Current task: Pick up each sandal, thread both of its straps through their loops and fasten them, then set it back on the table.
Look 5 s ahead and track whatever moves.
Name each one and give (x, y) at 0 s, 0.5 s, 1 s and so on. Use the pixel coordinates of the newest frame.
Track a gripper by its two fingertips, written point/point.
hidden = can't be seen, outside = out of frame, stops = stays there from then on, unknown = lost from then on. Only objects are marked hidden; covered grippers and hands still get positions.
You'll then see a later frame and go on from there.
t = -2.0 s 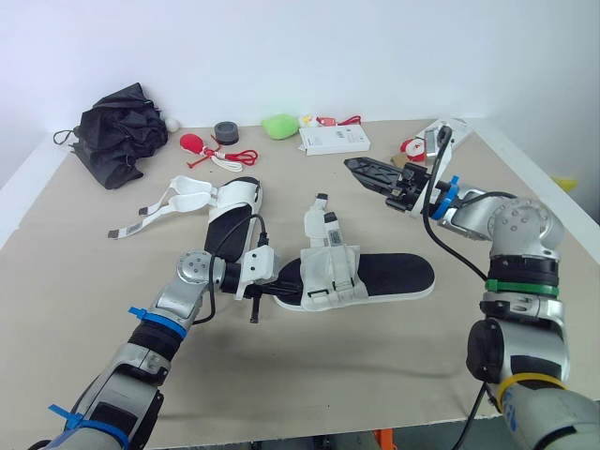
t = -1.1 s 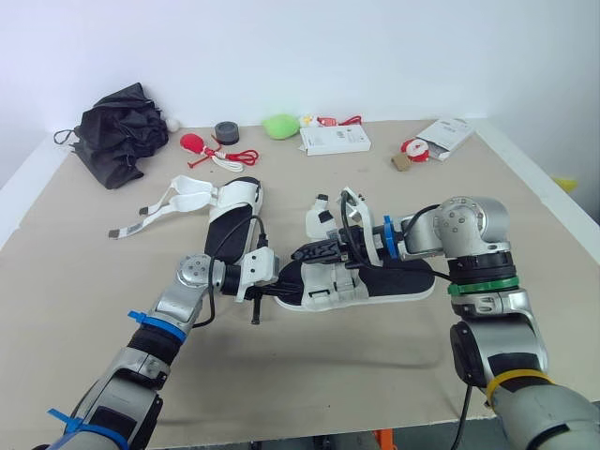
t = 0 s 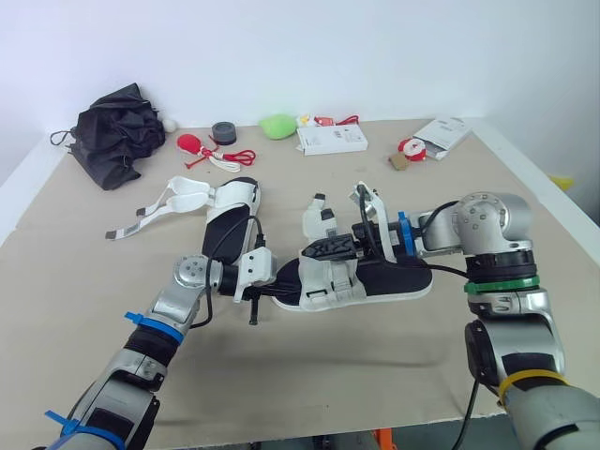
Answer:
right gripper: (301, 252)/(307, 254) (308, 229)/(313, 232) (314, 235)/(318, 237) (316, 221)/(320, 223) (309, 214)/(312, 214) (301, 206)/(304, 205) (294, 198)/(297, 196) (292, 217)/(296, 213) (303, 275)/(305, 269) (311, 298)/(307, 276) (305, 253)/(313, 205)

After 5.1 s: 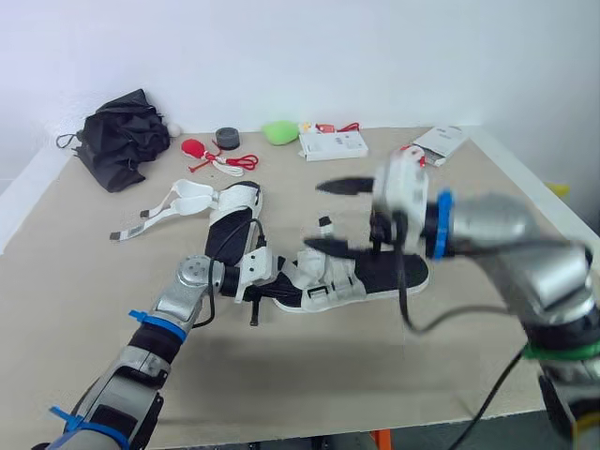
right gripper: (303, 241)/(315, 188) (284, 285)/(287, 282) (282, 282)/(285, 279) (292, 279)/(294, 277) (294, 254)/(297, 253) (299, 258)/(301, 255) (306, 279)/(307, 274) (319, 309)/(315, 294) (334, 329)/(331, 296) (335, 341)/(338, 309) (315, 352)/(318, 341)

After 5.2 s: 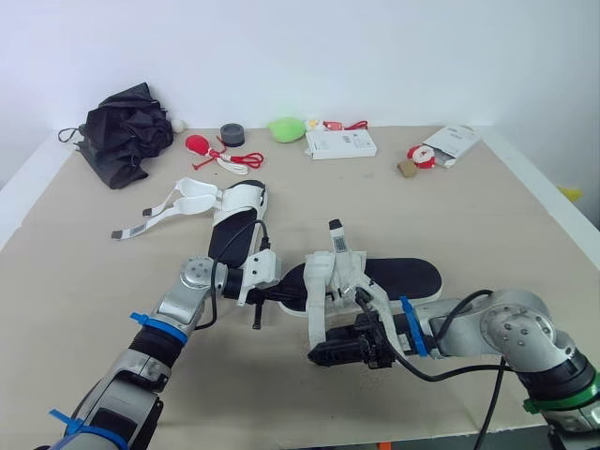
right gripper: (307, 356)/(310, 354) (310, 312)/(313, 312) (315, 265)/(318, 265) (316, 269)/(319, 269) (316, 277)/(319, 277) (314, 278)/(317, 278) (315, 274)/(318, 274) (319, 276)/(322, 275) (320, 279)/(323, 278) (318, 283)/(321, 281) (319, 291)/(322, 289)

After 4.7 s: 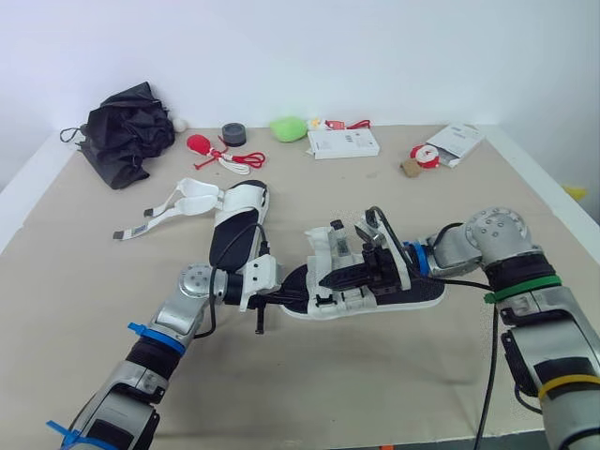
black and white sandal: (359, 283) (359, 283) (359, 283) (359, 283) (358, 282) (356, 280) (351, 276) (346, 270) stops
right gripper: (318, 284)/(321, 282) (319, 294)/(322, 293) (331, 303)/(334, 291) (335, 317)/(341, 295) (320, 331)/(332, 313) (315, 321)/(325, 309) (314, 308)/(322, 302) (321, 297)/(327, 296) (324, 309)/(329, 307) (321, 281)/(325, 281) (313, 267)/(317, 268)

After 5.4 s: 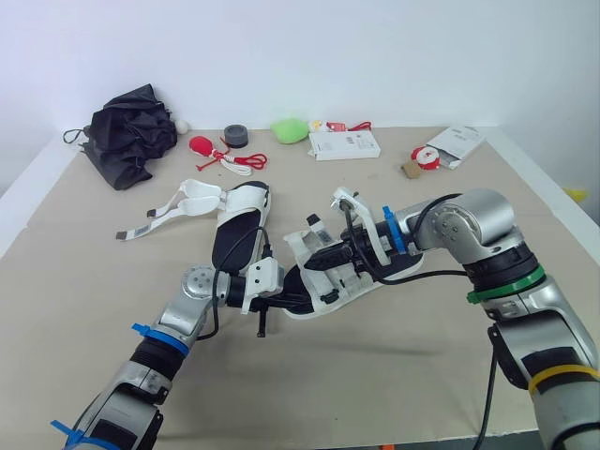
black and white sandal: (349, 270) (349, 270) (349, 272) (348, 272) (348, 272) (350, 271) (351, 271) (368, 308) stops
right gripper: (304, 266)/(307, 266) (311, 278)/(314, 277) (316, 289)/(319, 286) (349, 311)/(350, 297) (355, 320)/(355, 305) (342, 320)/(344, 311) (330, 320)/(333, 317) (323, 355)/(326, 352) (310, 296)/(313, 293) (311, 264)/(313, 267) (313, 266)/(315, 268)

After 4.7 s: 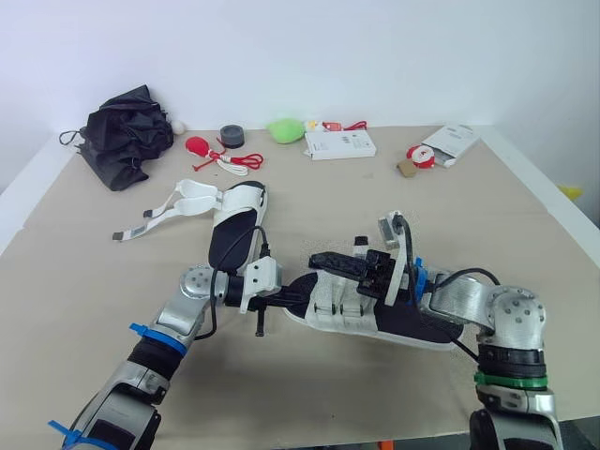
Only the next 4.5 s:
right gripper: (308, 260)/(310, 264) (315, 271)/(318, 271) (316, 278)/(319, 275) (295, 273)/(300, 271) (294, 274)/(298, 272) (295, 268)/(298, 266) (302, 263)/(304, 261) (318, 258)/(321, 256) (327, 258)/(330, 256) (330, 271)/(335, 265)

